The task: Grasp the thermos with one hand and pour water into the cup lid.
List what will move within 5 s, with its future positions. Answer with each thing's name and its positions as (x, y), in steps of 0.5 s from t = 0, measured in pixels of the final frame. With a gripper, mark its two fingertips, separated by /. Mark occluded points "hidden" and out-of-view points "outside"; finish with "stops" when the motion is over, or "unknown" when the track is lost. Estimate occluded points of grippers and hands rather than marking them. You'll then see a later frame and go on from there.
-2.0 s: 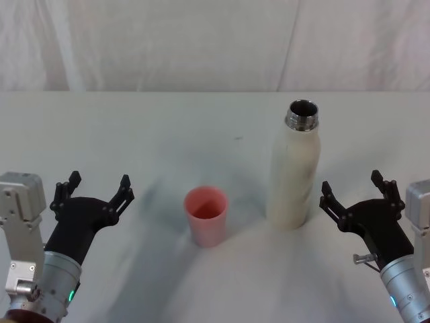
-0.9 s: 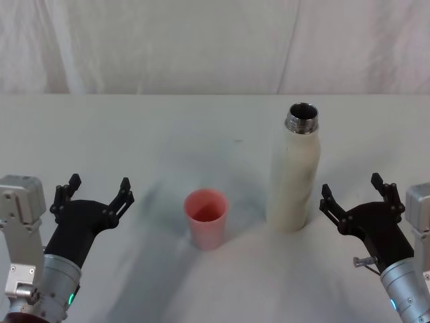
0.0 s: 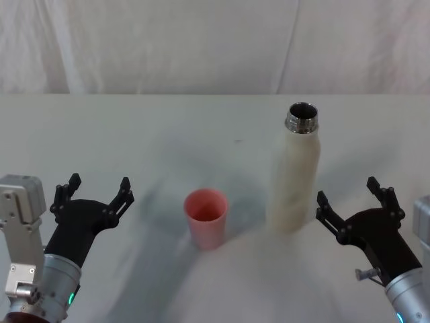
white thermos: (294, 168) (294, 168) (294, 168) (294, 168) (294, 168) (294, 168) (294, 168) (294, 168) (295, 165) (296, 155) (298, 146)
robot's right gripper: (319, 189)/(367, 176) (300, 198)/(346, 184) (283, 197)/(327, 181) (271, 189)/(314, 173) (273, 180)/(316, 166) (272, 171)/(315, 157) (270, 169)/(312, 156) (270, 169)/(312, 156) (271, 168)/(311, 156) (272, 164)/(312, 151) (274, 151)/(315, 135)

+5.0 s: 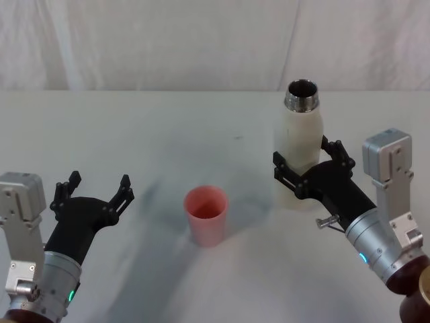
white thermos: (298, 146) (297, 138) (291, 136) (285, 139) (281, 142) (277, 145) (279, 150) (281, 155) (282, 160) (279, 164) (277, 166)
robot's right gripper: (274, 151)/(315, 135) (274, 145)/(314, 124) (265, 148)/(303, 121) (262, 152)/(298, 120) (257, 158)/(291, 124) (257, 165)/(286, 128) (259, 171)/(282, 132) (262, 177)/(279, 137) (262, 183)/(275, 144) (262, 188)/(271, 150) (260, 188)/(268, 150)

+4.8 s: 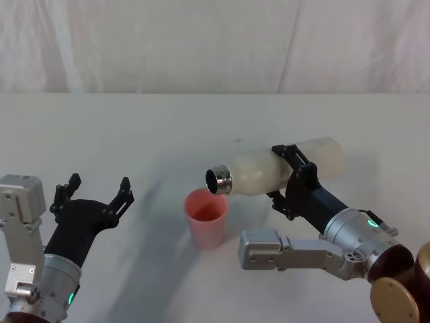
white thermos: (276, 167) (277, 164) (281, 163) (281, 160) (278, 158) (276, 159) (276, 159) (278, 160) (281, 158) (282, 156) (282, 153)
robot's right gripper: (260, 190)/(268, 151) (261, 187)/(268, 149) (264, 185)/(271, 147) (265, 184)/(270, 147) (261, 185)/(266, 147) (260, 185)/(264, 148) (261, 185)/(265, 148) (264, 185)/(267, 148) (266, 181)/(269, 144) stops

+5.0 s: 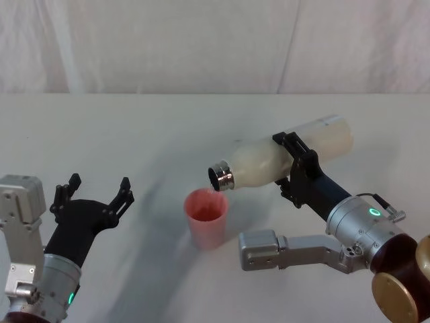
white thermos: (282, 153) (280, 151) (281, 153) (280, 153) (280, 154) (279, 156) (277, 158) (276, 156) (279, 151) (284, 146) (292, 141)
robot's right gripper: (267, 178)/(268, 141) (266, 179)/(267, 142) (267, 180)/(268, 143) (267, 180)/(268, 143) (266, 180)/(266, 143) (265, 180)/(266, 143) (262, 183)/(266, 146) (258, 178)/(267, 140) (260, 173)/(278, 133) (266, 168)/(293, 131) (272, 156)/(308, 123)

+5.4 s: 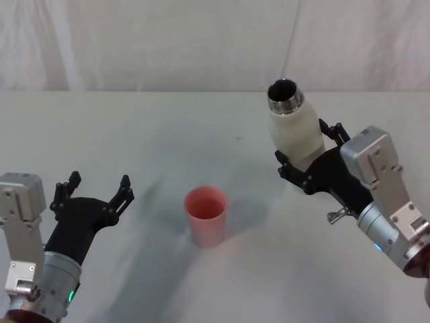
white thermos: (298, 137) (298, 145) (303, 153) (306, 159) (307, 161) (306, 162) stops
robot's right gripper: (274, 151)/(313, 122) (276, 154)/(314, 130) (281, 159)/(319, 140) (284, 163)/(322, 145) (285, 163)/(322, 147) (283, 165)/(321, 148) stops

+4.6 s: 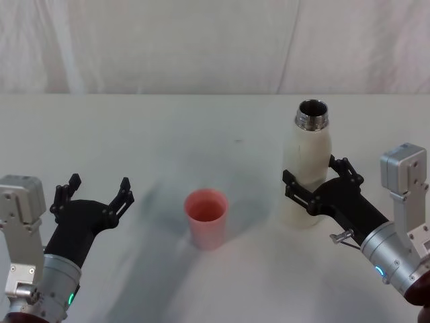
robot's right gripper: (284, 167)/(321, 151) (284, 167)/(321, 151) (283, 167)/(322, 150) (283, 168)/(323, 150) (286, 172)/(326, 154) (288, 176)/(328, 158) (300, 184)/(341, 166) (322, 188)/(364, 173) (346, 186)/(389, 175) (354, 184)/(397, 175) (352, 185)/(396, 175)

